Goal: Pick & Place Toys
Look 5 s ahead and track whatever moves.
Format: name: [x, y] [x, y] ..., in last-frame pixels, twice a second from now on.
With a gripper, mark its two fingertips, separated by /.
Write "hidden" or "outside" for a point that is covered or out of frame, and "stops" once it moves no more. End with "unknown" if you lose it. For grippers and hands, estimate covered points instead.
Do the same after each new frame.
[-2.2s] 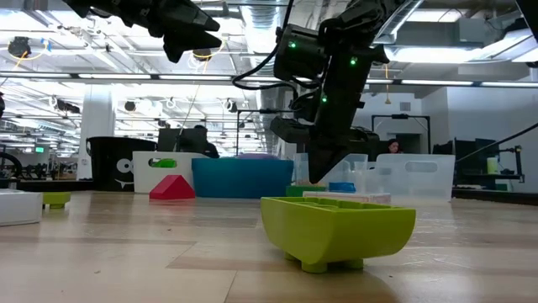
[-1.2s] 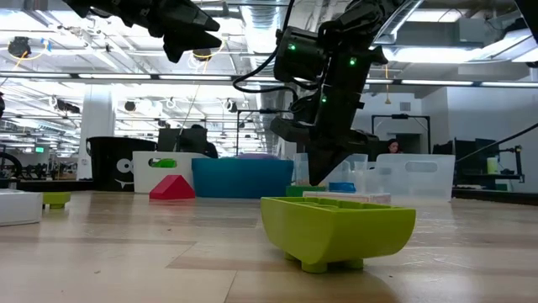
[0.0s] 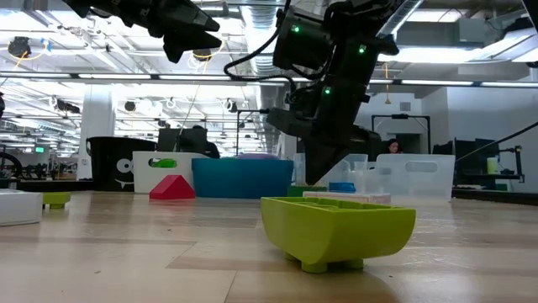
flat clear plastic box: [346, 202] [346, 202] [346, 202] [349, 202] [353, 202] [357, 203] stops
robot's left gripper: [220, 43]/[219, 29] [220, 43]/[218, 29] [218, 51]/[216, 38] [218, 52]/[216, 39] [217, 54]/[215, 41] [217, 54]/[215, 42] [217, 56]/[215, 43] [211, 67]/[209, 53] [212, 64]/[211, 50] [212, 64]/[212, 49] [212, 61]/[210, 46]
robot's right gripper: [308, 181]/[308, 181] [331, 155]/[335, 155] [334, 164]/[366, 168] [319, 172]/[351, 176] [311, 198]/[343, 201] [315, 199]/[345, 202] [316, 193]/[343, 194] [332, 183]/[361, 182] [323, 181]/[350, 180] [324, 181]/[350, 180] [327, 187]/[353, 186]

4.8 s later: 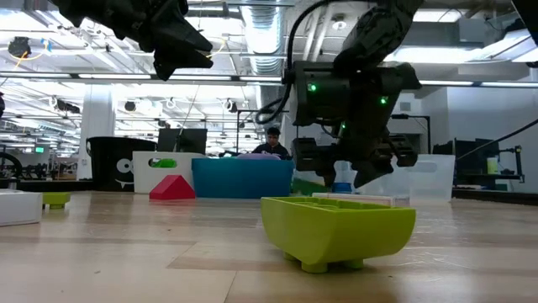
blue toy block: [341, 189] [344, 189] [343, 181] [333, 142] [323, 102] [307, 65] [294, 31] [291, 5] [254, 2] [217, 0] [214, 18]
dark green toy block: [310, 189] [319, 187] [324, 186] [318, 189] [312, 192] stops
robot's left gripper: [212, 64]/[211, 49] [212, 61]/[210, 46] [212, 61]/[210, 46] [212, 61]/[210, 46] [212, 61]/[210, 46] [213, 55]/[211, 39] [215, 51]/[214, 33] [218, 11]/outside [219, 18]/outside [222, 29]/[216, 2] [216, 18]/[216, 17]
robot's right gripper: [326, 185]/[352, 185] [329, 190]/[352, 190] [333, 191]/[348, 191] [332, 173]/[347, 173] [315, 109]/[330, 109] [291, 73]/[305, 72] [286, 37]/[296, 28] [292, 7]/outside outside outside outside

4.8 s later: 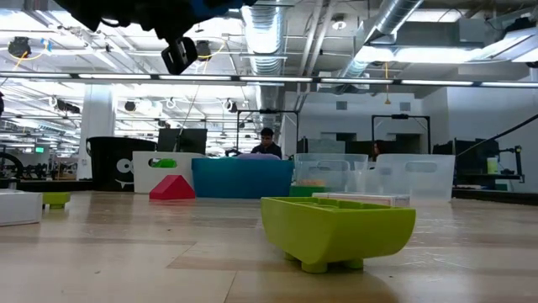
blue toy block: [214, 3] [214, 39] [210, 88] [194, 113] [179, 139] [163, 165] stops
lime green curved toy block: [337, 232] [337, 232] [337, 232] [337, 232] [337, 232] [337, 232] [337, 232] [337, 232] [338, 232] [352, 235] [352, 235]
robot's left gripper: [217, 17]/[217, 14] [215, 48]/[215, 48] [208, 93]/[208, 93] [175, 107]/[175, 107] [171, 112]/[177, 111] [162, 121]/[165, 109] [154, 123]/[158, 115] [158, 163]/[161, 164] [166, 140]/[171, 135] [154, 156]/[161, 155] [152, 170]/[163, 166]
robot's right gripper: outside outside outside outside outside [266, 39]/[282, 31] [290, 70]/[306, 63] [293, 127]/[309, 112] [184, 183]/[201, 168] [202, 121]/[205, 119] [286, 86]/[281, 101]

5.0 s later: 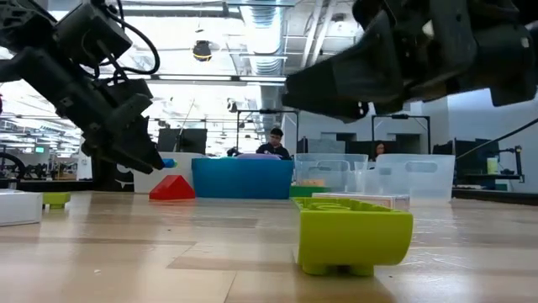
red sloped toy block: [172, 189] [172, 189] [172, 189] [172, 189] [172, 189] [175, 184] [179, 177] [183, 171] [187, 112] [187, 80] [180, 45]
robot's left gripper: [152, 170]/[163, 166] [157, 167]/[170, 160] [158, 166]/[174, 156] [161, 183]/[180, 178] [167, 196]/[189, 192] [170, 198]/[191, 198] [167, 202]/[179, 204] [183, 191]/[190, 189] [202, 111]/[206, 104] [190, 85]/[197, 82] [204, 72]/[201, 68]
robot's right gripper: [286, 86]/[281, 101] [283, 113]/[282, 124] [283, 114]/[282, 126] [282, 115]/[281, 127] [282, 116]/[282, 128] [282, 116]/[282, 128] [282, 116]/[282, 128] [282, 116]/[282, 128] [282, 119]/[282, 130] [282, 120]/[283, 133] [278, 133]/[288, 135]

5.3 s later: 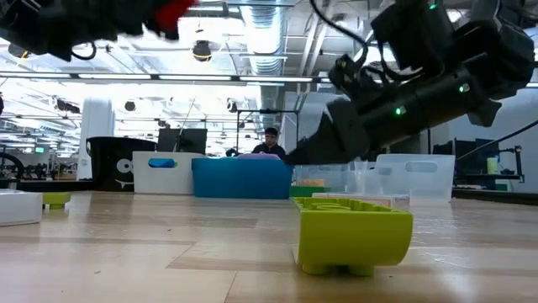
red sloped toy block: [173, 10] [186, 10] [198, 10] [215, 50] [241, 64] [257, 60] [260, 59] [263, 58] stops
robot's left gripper: [196, 3]/outside outside [211, 2]/outside [230, 49]/[225, 36] [254, 66]/[248, 47] [272, 60]/[265, 39] [278, 50]/[270, 27] [280, 58]/[274, 36] [280, 58]/[275, 36] [283, 52]/[278, 30] [284, 50]/[278, 27]
robot's right gripper: [285, 160]/[296, 160] [293, 177]/[304, 175] [295, 164]/[307, 162] [307, 112]/[316, 100] [283, 64]/[292, 53] [264, 43]/[271, 36] [264, 46]/[270, 38] [262, 44]/[267, 37] [257, 45]/[263, 39] [254, 51]/[260, 45] [254, 49]/[259, 44]

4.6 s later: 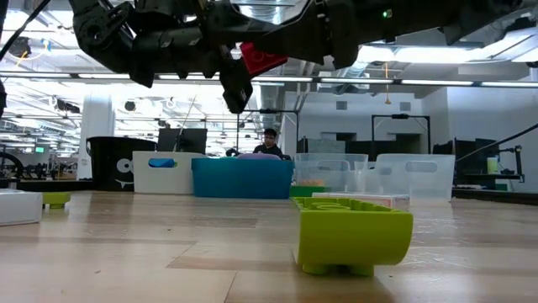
red sloped toy block: [262, 56] [261, 55] [262, 53] [262, 53] [261, 54] [261, 55] [268, 65] [282, 79] [318, 108] [327, 135] [343, 187]
robot's left gripper: [284, 51]/[278, 28] [284, 50]/[278, 27] [284, 49]/[278, 26] [285, 48]/[280, 25] [285, 49]/[279, 26] [287, 55]/[280, 25] [269, 61]/[256, 18] [214, 74]/[205, 42] [193, 110]/[192, 87] stops
robot's right gripper: [254, 50]/[260, 44] [254, 49]/[259, 44] [253, 45]/[258, 40] [252, 44]/[258, 38] [253, 43]/[257, 38] [252, 42]/[257, 38] [255, 46]/[260, 42] [273, 69]/[284, 64] [311, 102]/[324, 98] [316, 123]/[330, 121] [310, 131]/[327, 131]

